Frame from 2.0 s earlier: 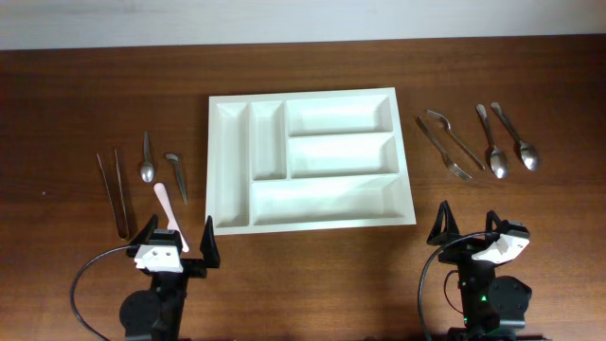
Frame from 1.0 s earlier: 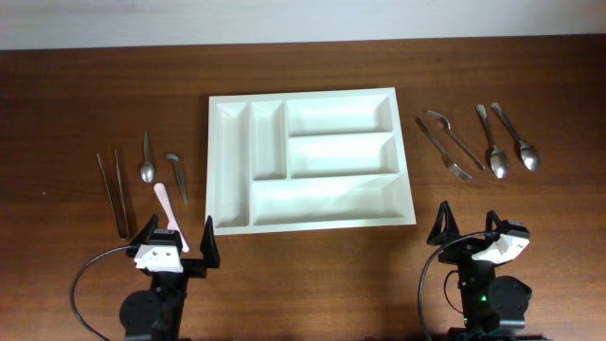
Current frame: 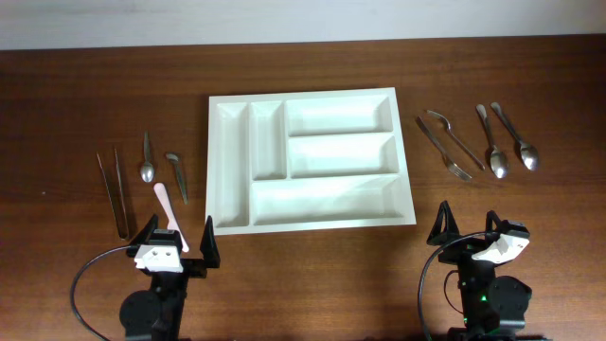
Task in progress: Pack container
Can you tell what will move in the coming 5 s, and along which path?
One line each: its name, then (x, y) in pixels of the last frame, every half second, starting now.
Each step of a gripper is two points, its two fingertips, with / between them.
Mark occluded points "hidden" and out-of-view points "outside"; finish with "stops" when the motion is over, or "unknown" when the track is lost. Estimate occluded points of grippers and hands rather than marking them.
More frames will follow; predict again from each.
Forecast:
robot's right gripper: (445, 203)/(488, 212) (445, 203)/(488, 212) (445, 203)/(488, 212) (445, 200)/(489, 208) (468, 144)/(520, 156) (458, 82)/(508, 80) (447, 120)/(476, 110) (440, 141)/(457, 135) (436, 150)/(450, 145) (435, 157)/(445, 153) (440, 152)/(440, 152)

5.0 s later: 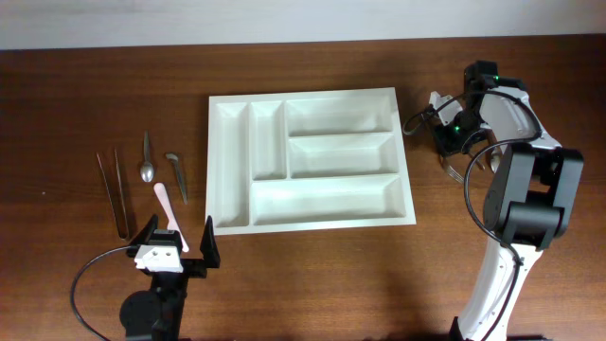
metal fork: (442, 152) (437, 102) (397, 113) (373, 136) (349, 158) (345, 163) stops
metal fork: (454, 137) (454, 137) (454, 137) (454, 137) (454, 137) (454, 137) (454, 137) (454, 137) (454, 130) (424, 108) (360, 126)
robot's right gripper: (440, 152)/(440, 152) (433, 99)/(433, 99) (354, 124)/(354, 124) (344, 154)/(344, 154) (354, 143)/(360, 126) (462, 96)/(483, 81) (466, 133)/(490, 121) (450, 144)/(472, 132) (455, 140)/(456, 140) (421, 95)/(421, 95) (358, 129)/(358, 129)

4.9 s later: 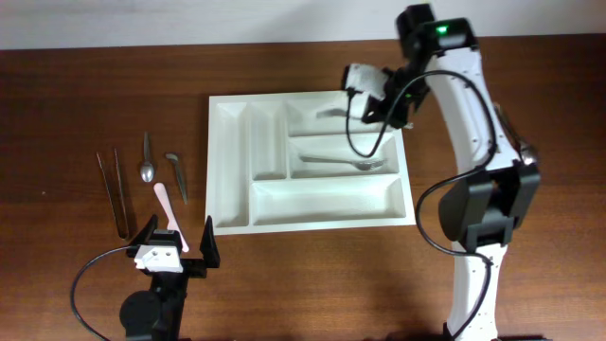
metal fork: (364, 118) (343, 156) (335, 170) stops
large metal spoon: hidden (492, 145) hidden hidden (492, 145) (489, 146) (484, 125) (402, 94) (471, 79) (493, 74) (493, 74)
robot's right gripper: (365, 120)/(365, 120) (354, 153)/(354, 153) (358, 139)/(365, 122) (470, 99)/(492, 91) (485, 139)/(502, 135) (482, 149)/(490, 147) (480, 139)/(480, 139) (399, 85)/(399, 85) (351, 101)/(351, 100) (413, 93)/(439, 79) (516, 109)/(549, 102)

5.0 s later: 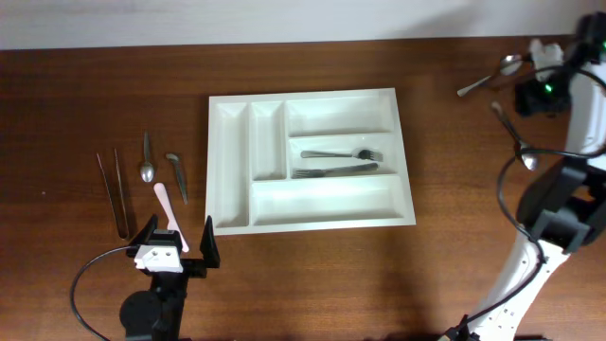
large metal spoon: (518, 140) (518, 140) (515, 148) (506, 147) (446, 95) (358, 100) (339, 107) (341, 113) (345, 125) stops
robot's right gripper: (516, 109)/(549, 102) (503, 146)/(530, 141) (503, 146)/(520, 143) (506, 143)/(507, 143) (449, 83)/(449, 83) (344, 98)/(344, 98) (337, 107)/(337, 107) (339, 112)/(339, 112) (343, 119)/(352, 91) (341, 79)/(373, 62) (389, 30)/(421, 46)

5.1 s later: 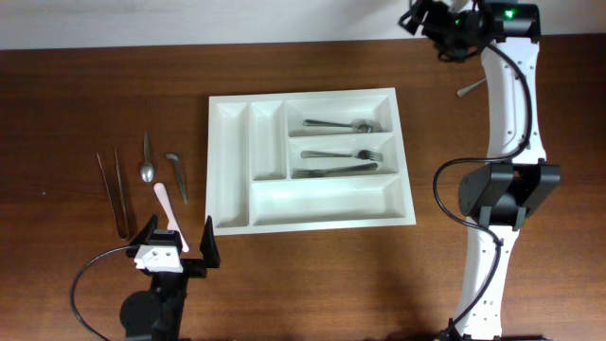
large metal spoon: (493, 74) (493, 74) (493, 74) (493, 74) (495, 76) (499, 81) (503, 85) (505, 86) stops
robot's right gripper: (401, 22)/(433, 43) outside/(484, 38) (467, 6)/(491, 39) (472, 17)/(497, 45) (469, 35)/(492, 62) (473, 42)/(492, 72) (481, 66)/(501, 97) (477, 57)/(507, 82) (500, 62)/(542, 73) (510, 69)/(538, 75) (499, 84)/(521, 89)

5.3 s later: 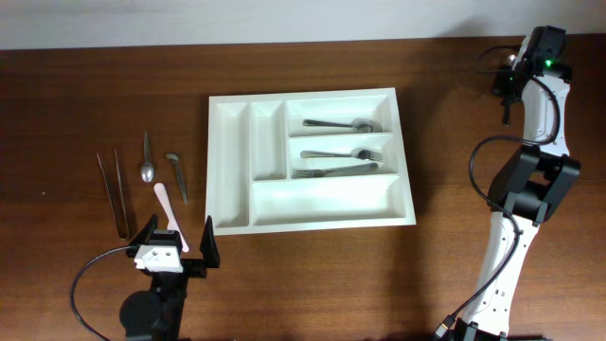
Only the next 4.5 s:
large metal spoon: (508, 87) (507, 85) (511, 83) (496, 85) (415, 69) (375, 88) (342, 107) (340, 128) (337, 134) (337, 134)
robot's right gripper: (499, 87)/(514, 91) (505, 88)/(505, 88) (510, 88)/(511, 88) (487, 91)/(487, 91) (411, 71)/(411, 71) (355, 93)/(355, 93) (342, 111)/(342, 111) (338, 132)/(339, 122) (347, 76)/(374, 52) (465, 55)/(510, 54)

